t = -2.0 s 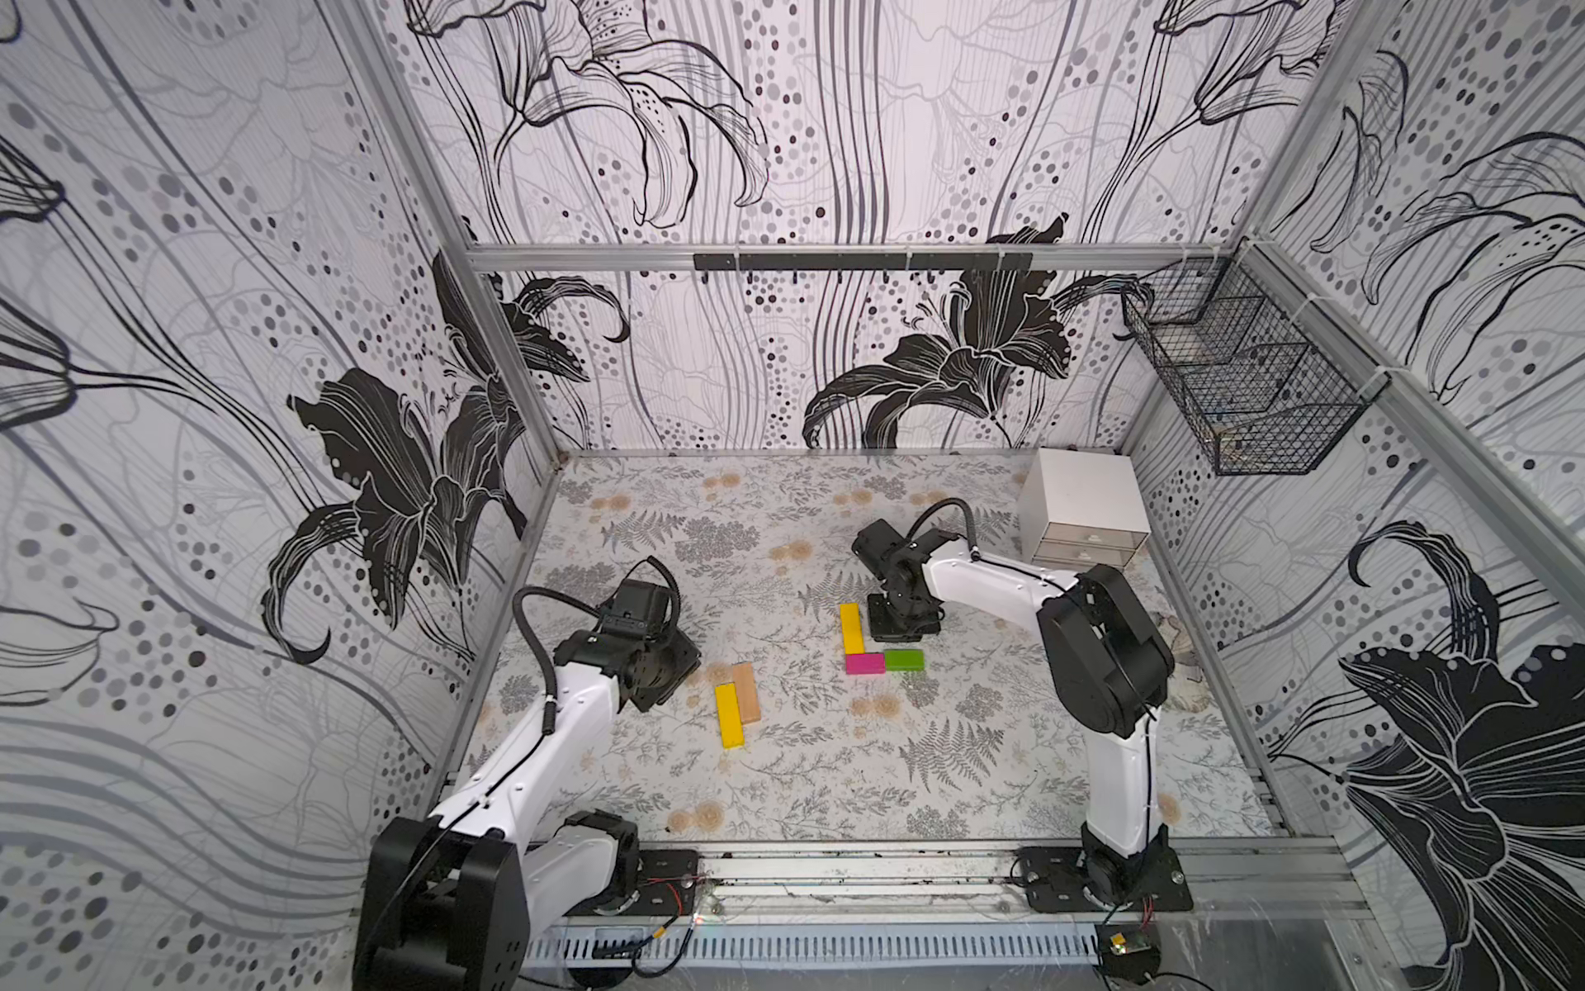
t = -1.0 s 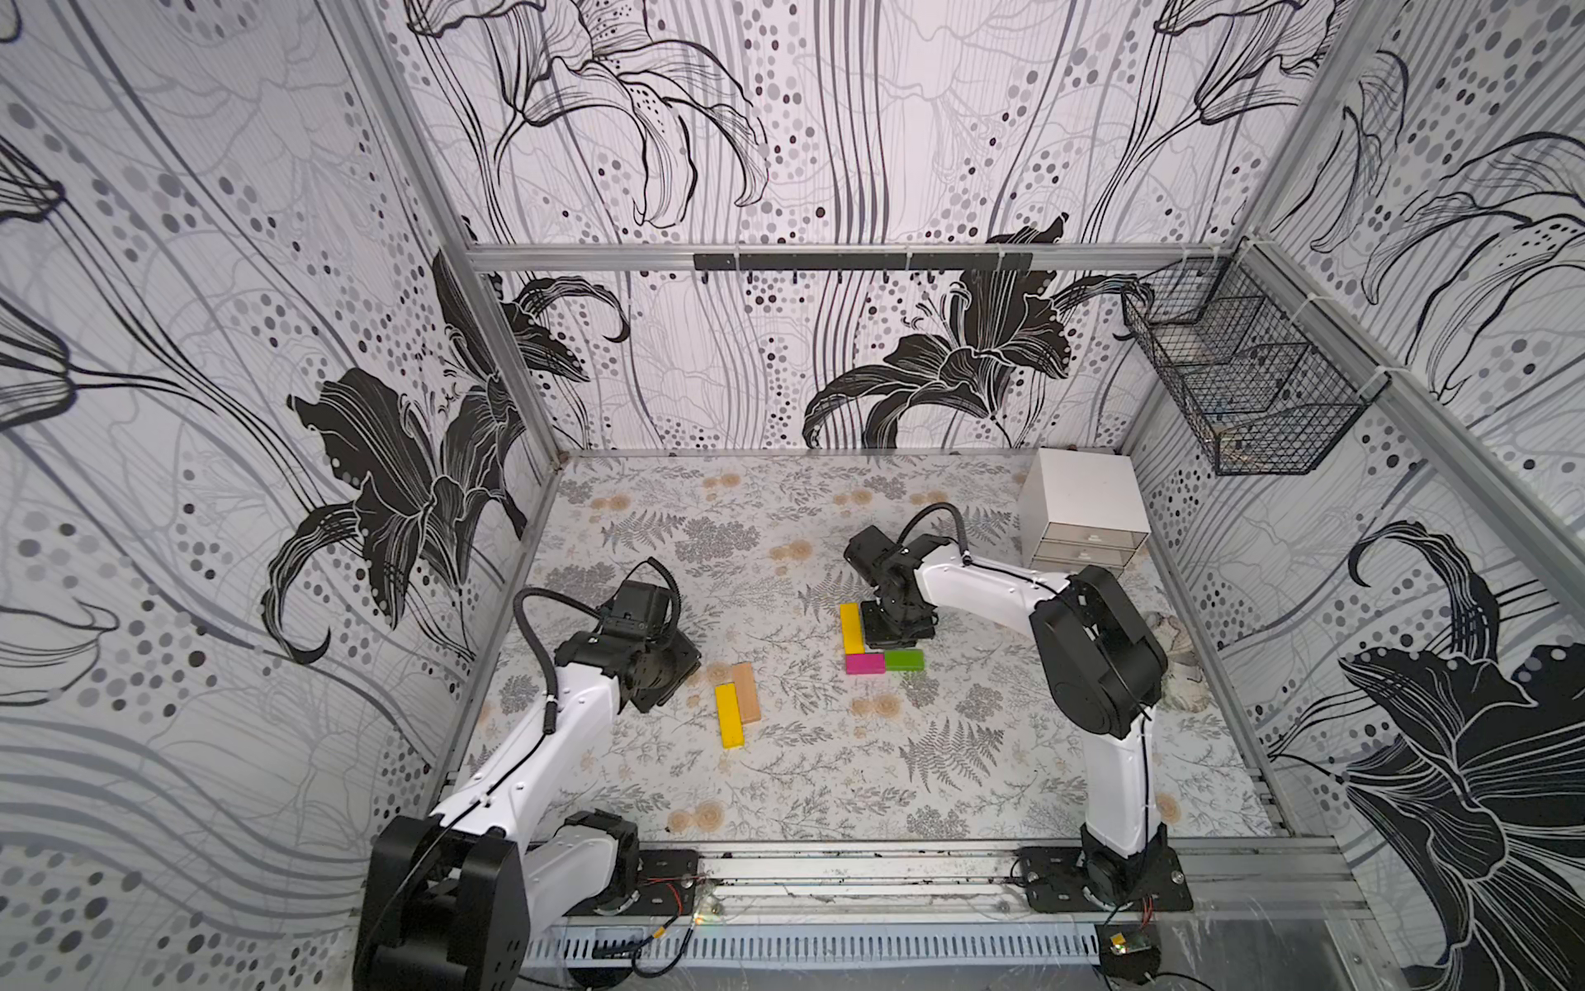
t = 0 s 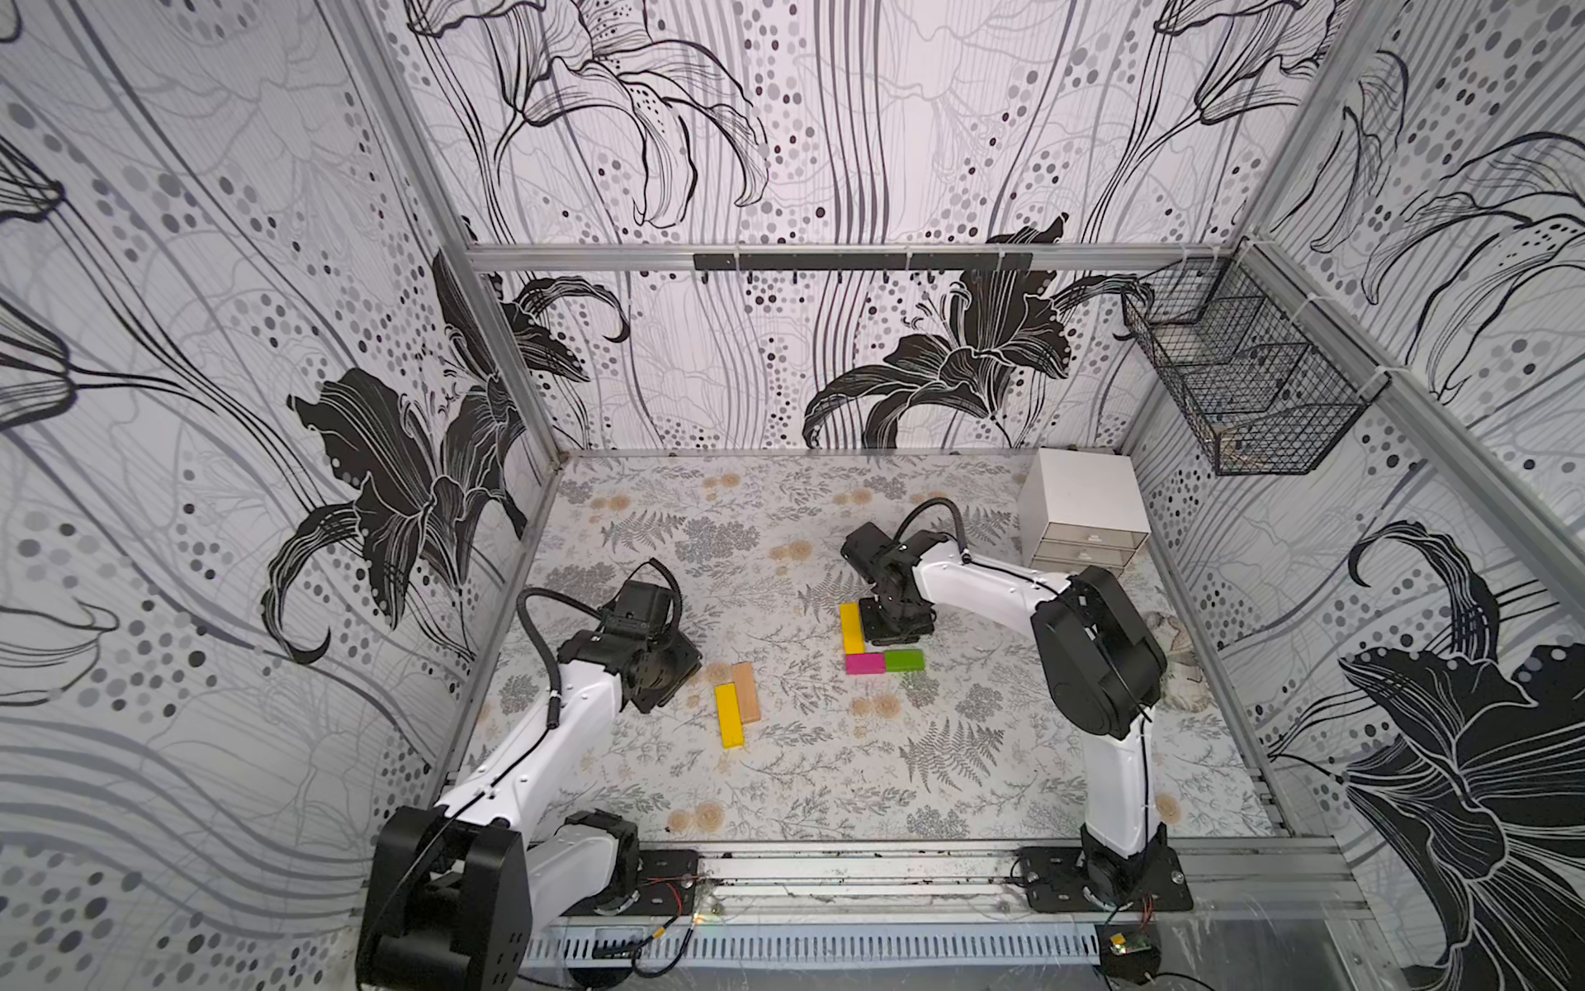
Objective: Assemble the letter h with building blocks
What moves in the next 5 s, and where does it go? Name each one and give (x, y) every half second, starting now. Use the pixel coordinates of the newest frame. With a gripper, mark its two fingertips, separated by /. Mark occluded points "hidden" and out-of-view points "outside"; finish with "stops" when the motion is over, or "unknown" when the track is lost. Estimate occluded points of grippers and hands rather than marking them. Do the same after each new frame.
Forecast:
robot's left gripper: (676, 678)/(691, 663) (676, 675)/(691, 660) (676, 674)/(691, 659) (676, 676)/(692, 661) (676, 676)/(692, 661) (676, 676)/(692, 661) (677, 677)/(692, 662) (672, 683)/(687, 666) (643, 681)/(658, 662) (646, 683)/(656, 670) (648, 686)/(657, 675)
robot's right gripper: (882, 641)/(894, 639) (917, 627)/(938, 627) (937, 654)/(956, 654) (930, 657)/(946, 658) (927, 659)/(943, 659) (924, 660)/(940, 660) (932, 657)/(949, 656) (797, 653)/(834, 636) (744, 690)/(782, 673) (735, 701)/(769, 685) (746, 701)/(763, 693)

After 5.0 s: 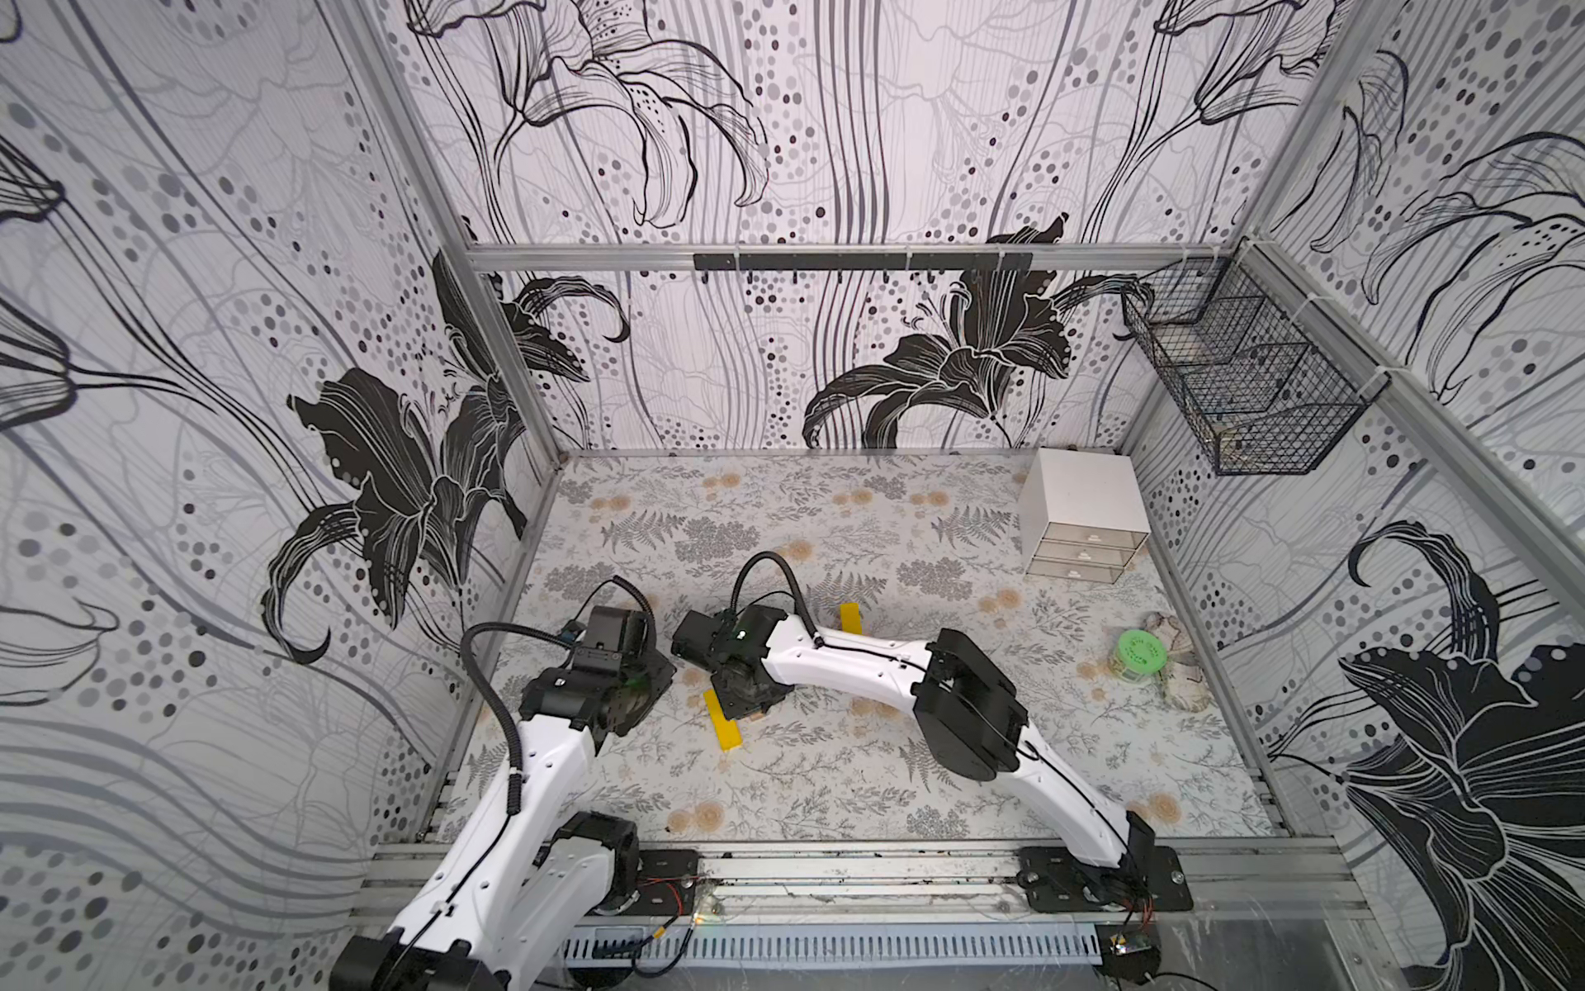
tan wooden block: (745, 691) hidden hidden hidden (865, 723) (869, 723) (869, 723) (867, 721) stops
robot's left gripper: (648, 686)/(657, 675) (658, 676)/(668, 666) (673, 669)/(681, 660) stops
robot's right gripper: (746, 701)/(763, 693) (813, 702)/(833, 698) (857, 730)/(876, 727) (846, 732)/(874, 729) (852, 731)/(871, 730) (848, 731)/(877, 727) (841, 732)/(877, 722) (855, 735)/(873, 731) stops

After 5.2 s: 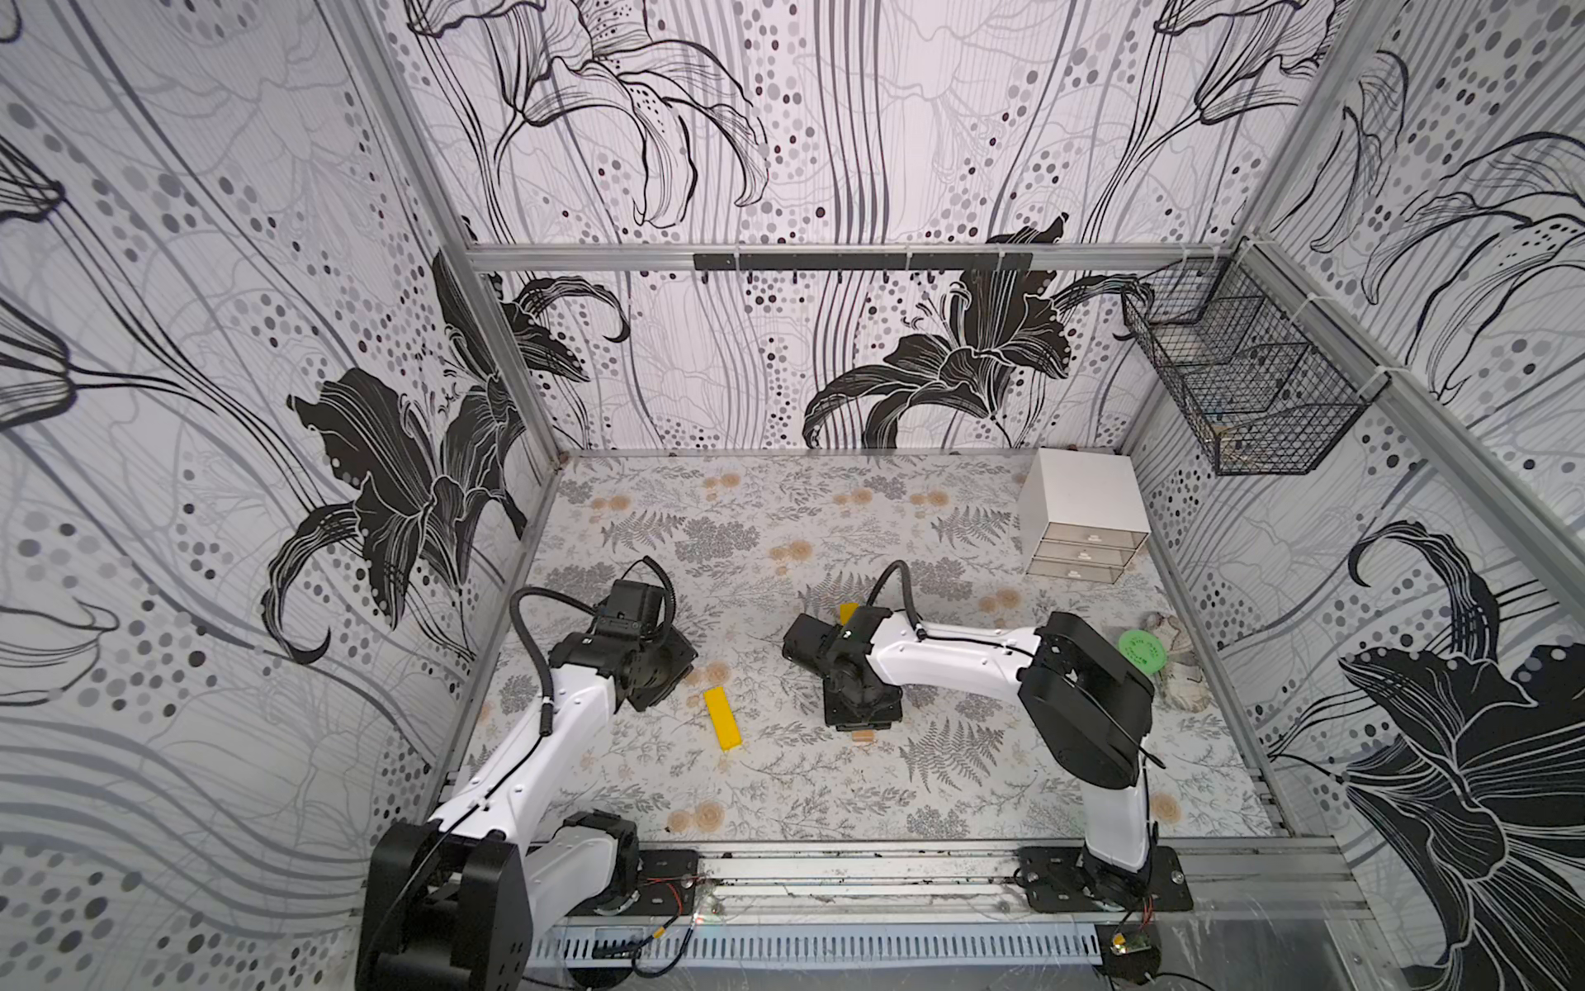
robot's left gripper: (678, 670)/(686, 663) (678, 671)/(686, 663) (679, 668)/(686, 661) (679, 668)/(686, 661) (679, 668)/(686, 661) (679, 668)/(686, 661) (679, 668)/(686, 661) (652, 666)/(666, 652) (613, 677)/(636, 651) (590, 690)/(622, 652) (580, 691)/(611, 653)
robot's right gripper: (852, 724)/(871, 723) (850, 724)/(869, 722) (850, 724)/(869, 722) (849, 722)/(868, 721) (850, 721)/(869, 719) (850, 720)/(869, 718) (846, 719)/(878, 717) (809, 705)/(852, 693) (723, 718)/(767, 695) (696, 724)/(738, 702) (702, 733)/(736, 715)

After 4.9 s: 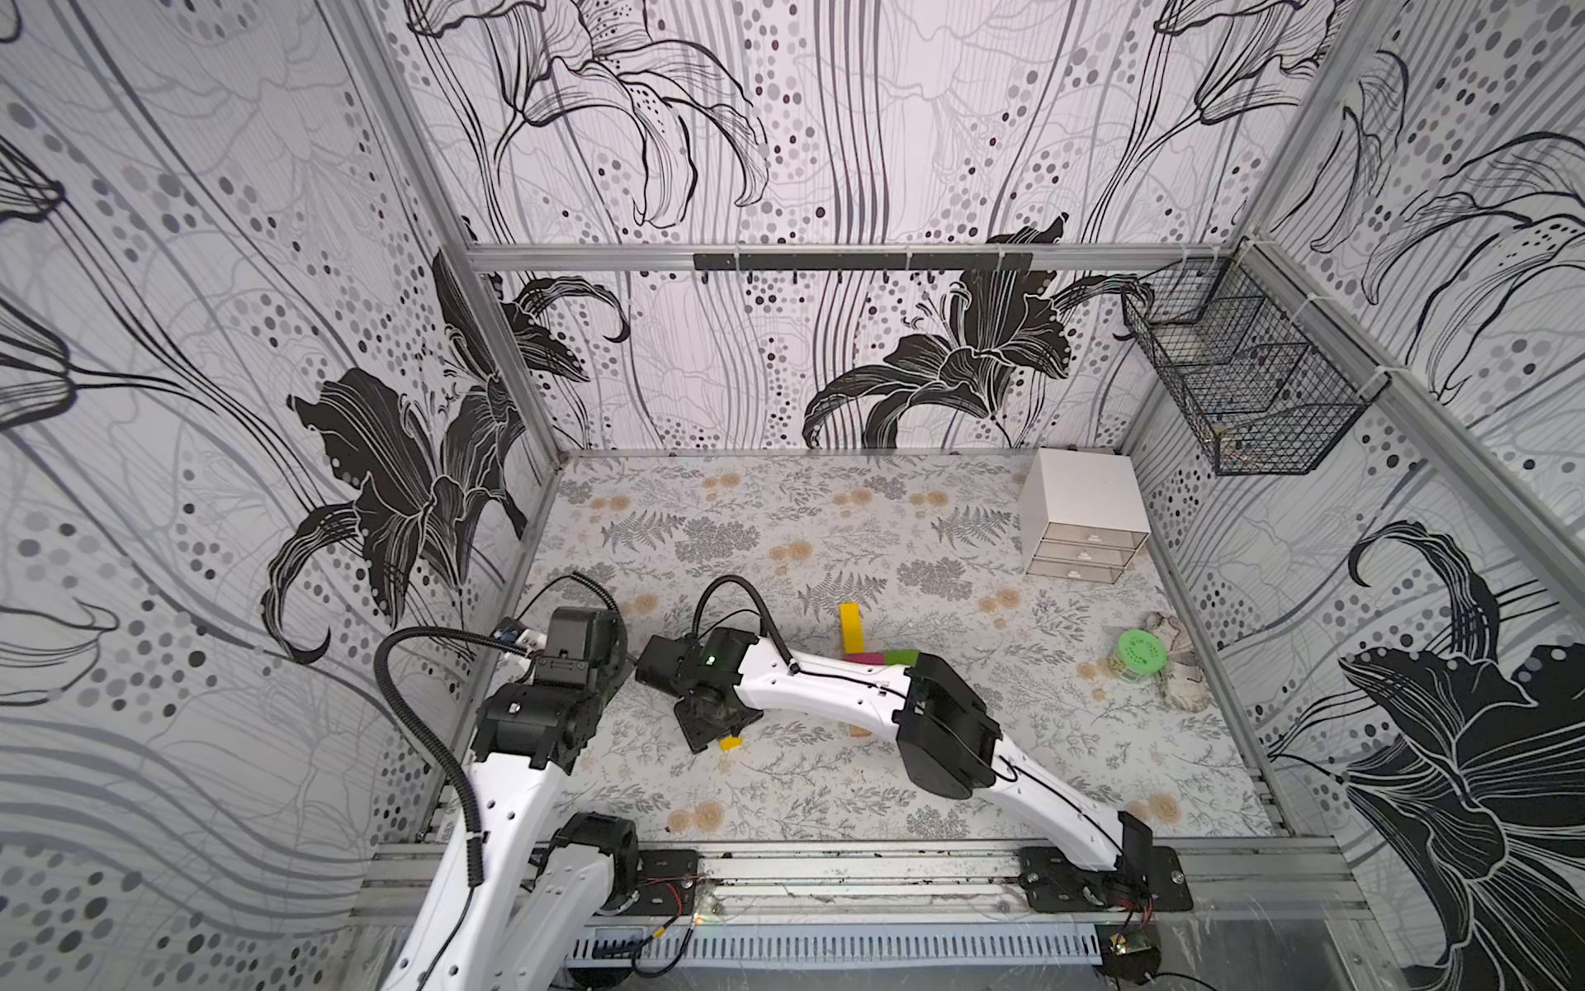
yellow block: (723, 718) (723, 718) (789, 683) (917, 710) (925, 726) (919, 722) (920, 715) stops
robot's left gripper: (580, 692)/(611, 654) (581, 691)/(611, 654) (614, 672)/(630, 653) (726, 681)/(727, 680) (759, 690)/(759, 690) stops
robot's right gripper: (701, 733)/(736, 714) (715, 729)/(731, 719) (779, 678)/(798, 672) (918, 716)/(938, 715) (917, 735)/(936, 733) (907, 730)/(931, 728) (913, 727)/(933, 726) (907, 718)/(926, 717) stops

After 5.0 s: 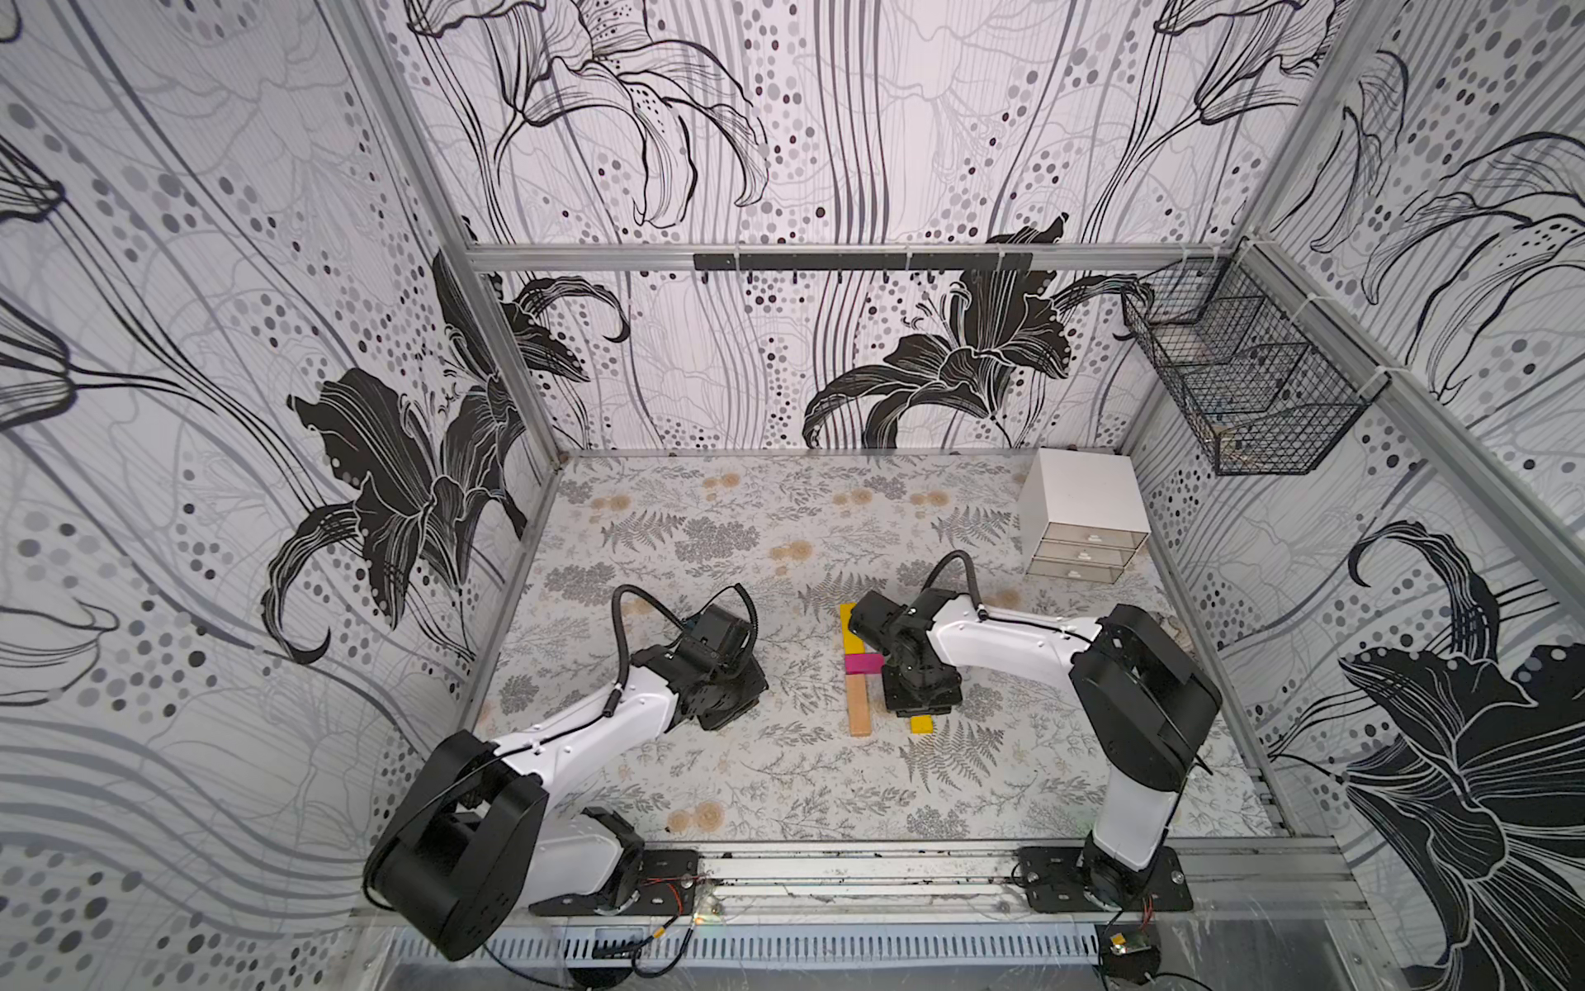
robot's right gripper: (910, 713)/(928, 712) (910, 712)/(929, 711) (910, 712)/(929, 710) (908, 710)/(933, 707) (897, 700)/(936, 694) (855, 757)/(896, 741) (858, 743)/(898, 727) (864, 739)/(902, 723) (873, 737)/(914, 721) (951, 763)/(1000, 755) (928, 749)/(974, 743)

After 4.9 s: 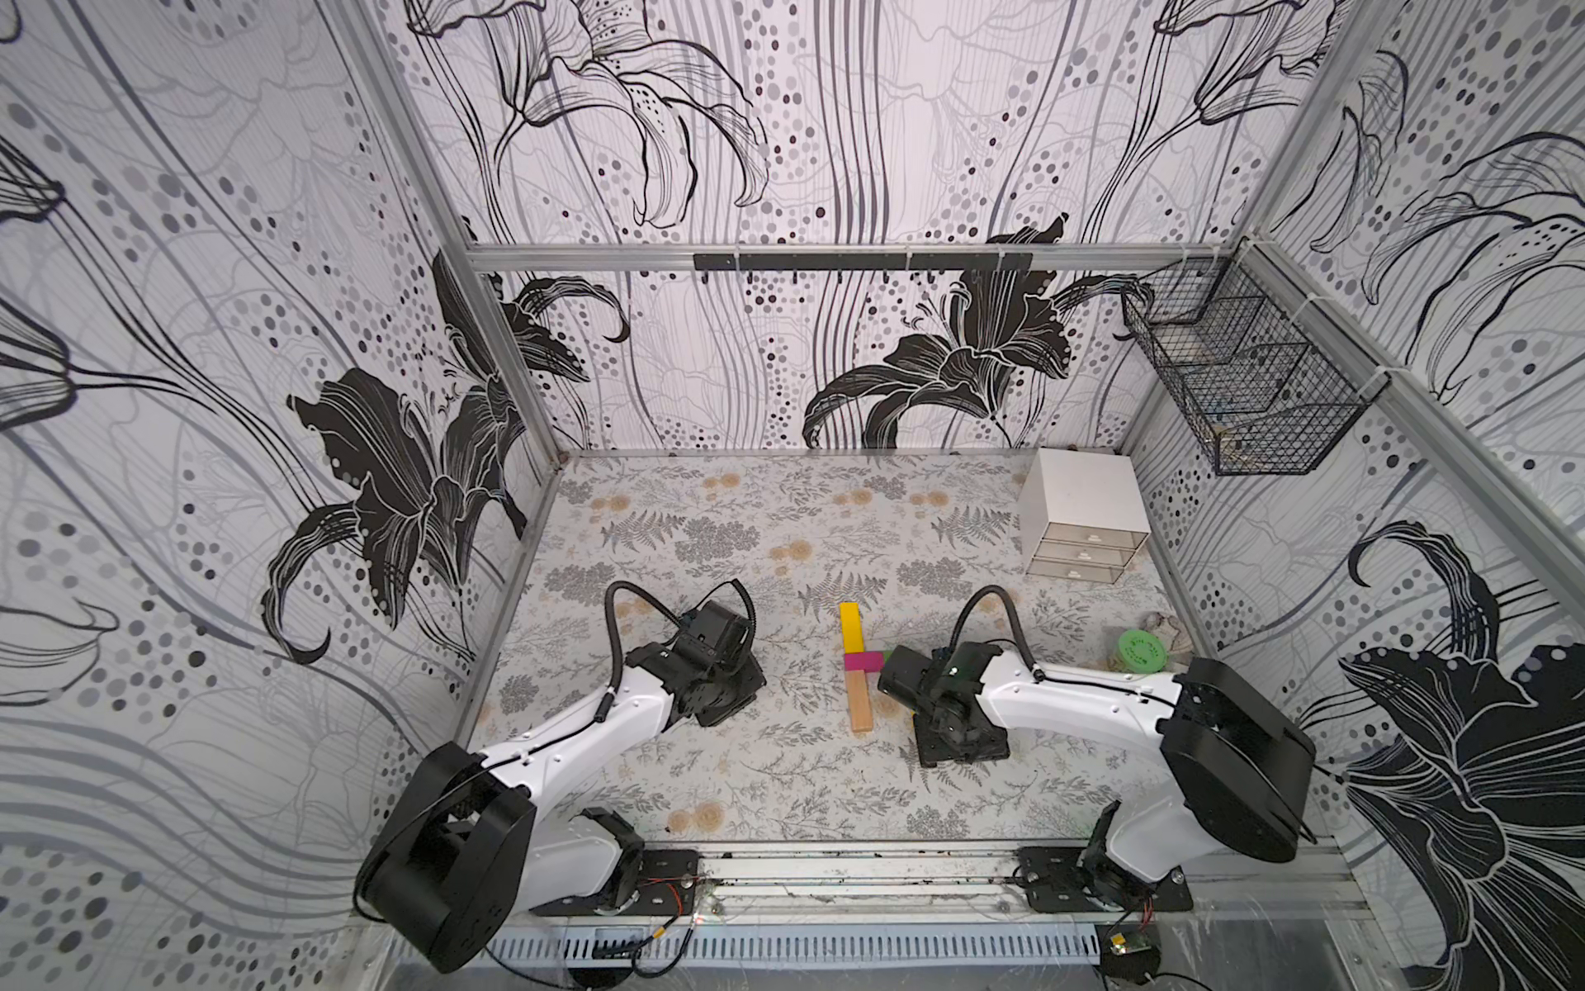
robot's left gripper: (751, 688)/(751, 688) (751, 688)/(751, 688) (751, 690)/(751, 690) (752, 687)/(752, 687) (749, 591)/(750, 591) (603, 604)/(657, 572) (586, 634)/(650, 596) (545, 644)/(607, 612) (560, 615)/(620, 588) (581, 590)/(639, 573) (584, 589)/(642, 572)
robot's right gripper: (935, 756)/(982, 750) (926, 743)/(971, 738) (925, 739)/(971, 733) (931, 734)/(976, 728) (969, 613)/(1027, 616) (1028, 627)/(1100, 646) (1046, 626)/(1118, 650) (1091, 625)/(1161, 654) (1049, 607)/(1113, 620) (1020, 596)/(1080, 600) (1019, 595)/(1079, 598)

